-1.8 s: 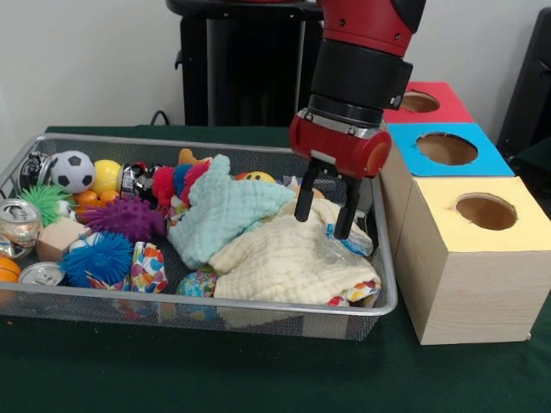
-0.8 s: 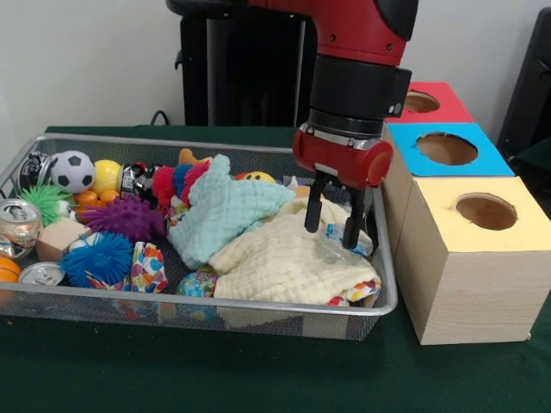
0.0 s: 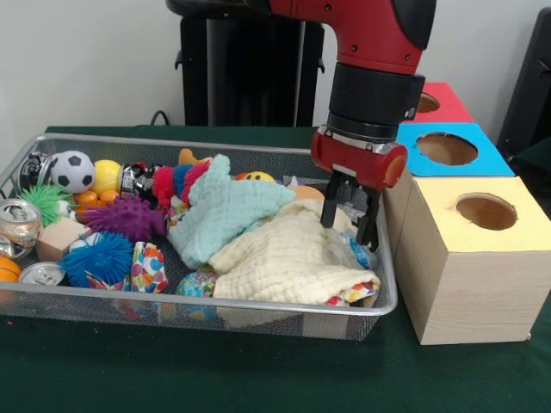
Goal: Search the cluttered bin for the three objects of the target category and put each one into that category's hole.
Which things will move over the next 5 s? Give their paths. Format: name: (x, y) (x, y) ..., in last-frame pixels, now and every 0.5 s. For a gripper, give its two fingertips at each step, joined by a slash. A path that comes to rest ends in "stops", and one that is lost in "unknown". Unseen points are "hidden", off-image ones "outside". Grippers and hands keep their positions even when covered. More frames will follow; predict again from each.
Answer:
gripper: (353, 239)/(326, 227) (349, 241)/(322, 228) (345, 246)/(318, 234) (346, 246)/(323, 233) (359, 235)/(337, 223) (405, 223)/(379, 213) (403, 218)/(376, 209) (399, 198)/(370, 189) (384, 216)/(353, 210) (370, 238)/(338, 234) (371, 238)/(339, 235)

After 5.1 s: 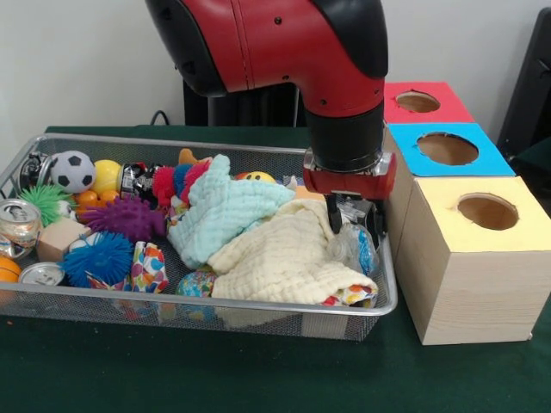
gripper: (371, 238)/(339, 235) (368, 221)/(335, 217) (372, 187)/(337, 182) (345, 191)/(310, 186) (345, 205)/(311, 201) (376, 208)/(343, 206) (386, 214)/(353, 212) (385, 212)/(351, 211) (384, 219)/(349, 218) (376, 228)/(341, 226) (373, 229)/(338, 228)

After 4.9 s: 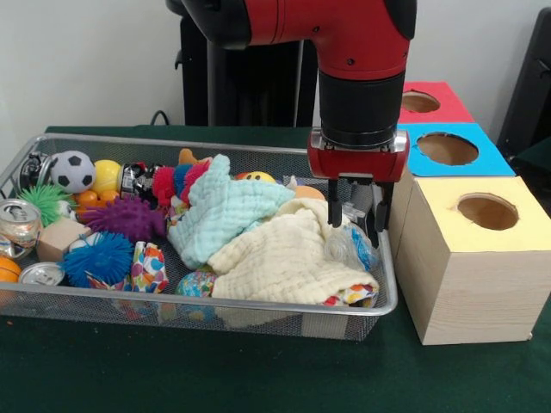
crushed clear plastic bottle: (352, 247) (351, 248) (348, 249) (346, 255) (351, 252) (332, 230) (314, 178) (333, 107) (375, 51) (405, 20) (414, 42)
gripper: (374, 229)/(338, 228) (372, 230)/(336, 228) (364, 237)/(330, 236) (348, 237)/(343, 237) (354, 234)/(349, 234) (340, 213)/(336, 212) (317, 159)/(312, 158) (336, 77)/(330, 75) outside outside outside

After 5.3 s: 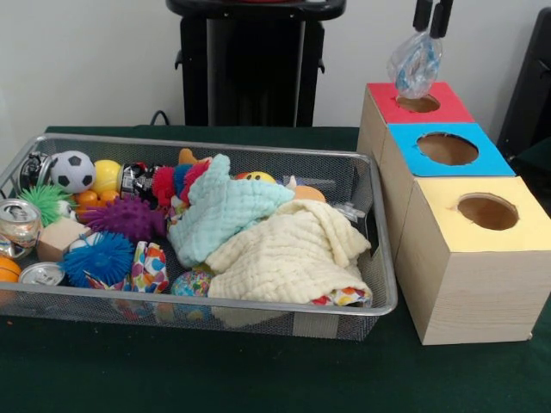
crushed clear plastic bottle: (415, 65) (346, 129) (292, 174) stops
gripper: (422, 29)/(420, 28) (444, 48)/(444, 48) (467, 47)/(467, 47) (383, 57)/(383, 57) (290, 91)/(284, 87) (300, 122)/(277, 107) (314, 131)/(291, 115) (291, 138)/(269, 121) (299, 154)/(277, 138) (320, 168)/(297, 153) (331, 169)/(307, 154)

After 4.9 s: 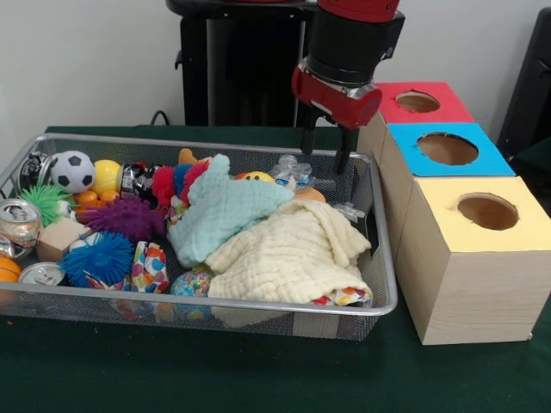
gripper: (328, 169)/(304, 154) (329, 173)/(305, 158) (307, 176)/(284, 160) (291, 175)/(270, 158) (286, 184)/(264, 167) (295, 194)/(275, 178) (318, 188)/(296, 173) (325, 176)/(302, 160) (318, 175)/(296, 159) (307, 175)/(287, 158) (298, 173)/(279, 156)

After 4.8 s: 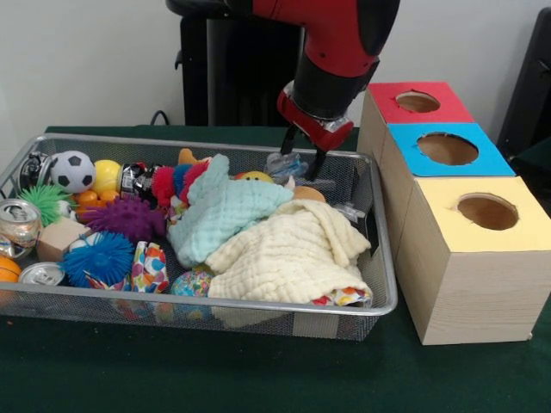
crushed clear plastic bottle: (287, 169) (283, 167) (275, 165) (271, 160) (270, 134) (275, 98) (307, 74) (361, 46) (413, 13) (443, 5) (462, 16)
gripper: (303, 174)/(283, 157) (297, 172)/(277, 155) (284, 162)/(278, 157) (280, 160)/(274, 154) (283, 134)/(276, 128) (282, 88)/(274, 82) (319, 66)/(312, 61) (371, 33)/(362, 29) outside outside outside

